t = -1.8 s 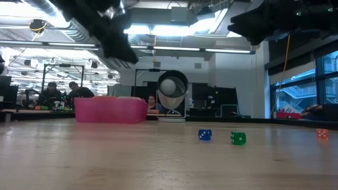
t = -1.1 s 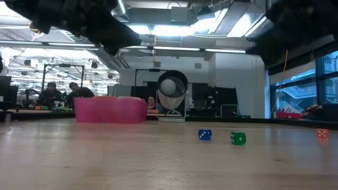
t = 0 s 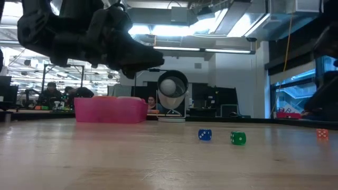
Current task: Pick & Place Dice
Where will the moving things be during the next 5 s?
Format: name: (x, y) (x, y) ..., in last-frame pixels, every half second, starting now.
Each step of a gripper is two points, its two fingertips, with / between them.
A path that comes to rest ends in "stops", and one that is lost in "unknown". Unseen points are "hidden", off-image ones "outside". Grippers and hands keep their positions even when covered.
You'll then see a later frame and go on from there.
orange die: (322, 134) (322, 134) (322, 134) (320, 131) (319, 128) (294, 105) (254, 68) (217, 37) (198, 37) (189, 41) (185, 41)
robot's left gripper: (164, 55)/(163, 50) (167, 33)/(165, 26) (167, 33)/(165, 26) (167, 36)/(166, 30) (167, 36)/(166, 30) (164, 59)/(164, 53) (166, 69)/(166, 59) (173, 54)/(173, 35) (183, 46)/(183, 27) (186, 44)/(186, 24) (186, 46)/(186, 27)
robot's right gripper: (315, 105)/(305, 109) (331, 137)/(322, 136) (326, 137)/(319, 137) (324, 138)/(320, 137) (324, 137)/(322, 137) (300, 103)/(298, 103) (256, 38)/(254, 38) (216, 36)/(215, 36) (198, 36)/(198, 35) (186, 44)/(185, 43) (184, 42)/(183, 41)

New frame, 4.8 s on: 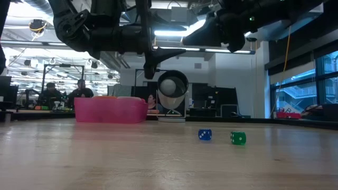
orange die: (185, 41) (185, 42) (185, 42) (185, 43) (185, 43) (185, 42) (186, 40) (184, 37) (161, 34) (125, 31) (118, 47)
robot's left gripper: (186, 45)/(186, 25) (185, 47)/(186, 28) (188, 46)/(189, 28) (191, 43)/(192, 30) (191, 41)/(192, 34) (191, 39)/(191, 33) (191, 36)/(192, 31) (191, 34)/(191, 32) (169, 22)/(169, 21) (130, 25)/(130, 24) (112, 49)/(112, 48)
robot's right gripper: (184, 42)/(184, 41) (183, 43)/(183, 42) (183, 43)/(183, 42) (183, 44)/(183, 43) (184, 45)/(183, 44) (184, 45)/(183, 44) (184, 45)/(183, 43) (185, 45)/(184, 41) (205, 20)/(206, 19) outside/(237, 0) outside/(249, 5)

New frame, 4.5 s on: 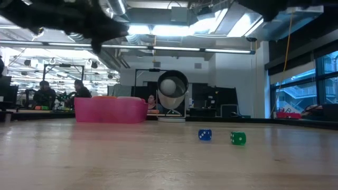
orange die: (125, 31) (118, 47) (110, 63) (107, 78) (111, 90) hidden hidden hidden hidden hidden hidden
robot's left gripper: (130, 25)/(130, 24) (112, 49)/(112, 48) (106, 68)/(106, 67) (106, 74)/(107, 73) (111, 90)/(112, 90) (112, 97)/(113, 97) (108, 105)/(109, 105) (106, 111)/(106, 111) (105, 112)/(106, 112) (105, 111)/(110, 112) (110, 102)/(114, 102)
robot's right gripper: outside/(237, 0) outside/(249, 5) (249, 12)/(237, 27) (240, 32)/(231, 43) (234, 37)/(228, 46) (230, 40)/(225, 48) stops

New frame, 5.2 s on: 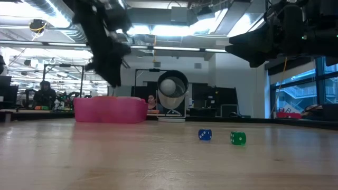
green die: (238, 138) (238, 138) (238, 138) (238, 138) (238, 138) (238, 138) (238, 138) (238, 138) (237, 138) (236, 137) (226, 95)
robot's left gripper: (115, 88)/(119, 86) (130, 41)/(131, 38) (132, 36)/(131, 31) (121, 52)/(119, 46) (126, 53)/(120, 43) (135, 39)/(128, 27) (140, 45)/(133, 33) (140, 45)/(134, 33) (140, 45)/(134, 33) (140, 45)/(134, 34) (142, 46)/(138, 35)
robot's right gripper: (229, 41)/(225, 49) (226, 27)/(221, 36) (217, 35)/(211, 46) (228, 54)/(222, 68) (241, 56)/(231, 75) (241, 116)/(233, 122) (251, 134)/(239, 135) (241, 137)/(233, 136) (239, 137)/(233, 136) (236, 140)/(232, 139) (228, 116)/(226, 116)

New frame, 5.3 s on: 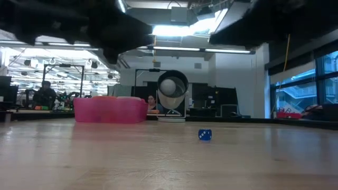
green die: (213, 39) (194, 44) (183, 43) (172, 42) (171, 41) stops
robot's left gripper: (151, 31)/(149, 21) (163, 43)/(163, 31) (169, 35)/(169, 24) (171, 40)/(172, 29) (171, 42)/(172, 31) (171, 42)/(172, 31) (171, 41)/(172, 32) (171, 38)/(171, 36) stops
robot's right gripper: (214, 44)/(213, 46) (194, 46)/(194, 45) (180, 39)/(180, 39) (170, 43)/(171, 42) (169, 40)/(169, 39) stops

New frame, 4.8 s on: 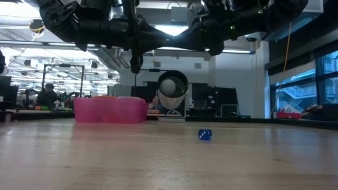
green die: (170, 41) (168, 40) (151, 31) (124, 23) (104, 28) (99, 43) (101, 64) (105, 84) hidden hidden hidden
robot's left gripper: (171, 36)/(171, 35) (171, 37)/(171, 36) (156, 27)/(156, 27) (126, 16)/(126, 16) (103, 23)/(103, 23) (99, 40)/(100, 39) (101, 62)/(101, 62) (106, 79)/(106, 79) (109, 94)/(110, 94) (106, 104)/(107, 104) (103, 111)/(103, 111)
robot's right gripper: (169, 43)/(169, 40) (171, 35)/(171, 32) (196, 16)/(195, 16) (222, 2)/(221, 7) outside/(240, 7) (250, 14)/(245, 25) (253, 12)/(248, 23) (253, 14)/(247, 25) (252, 15)/(247, 26) (250, 21)/(246, 31) (250, 21)/(246, 31)

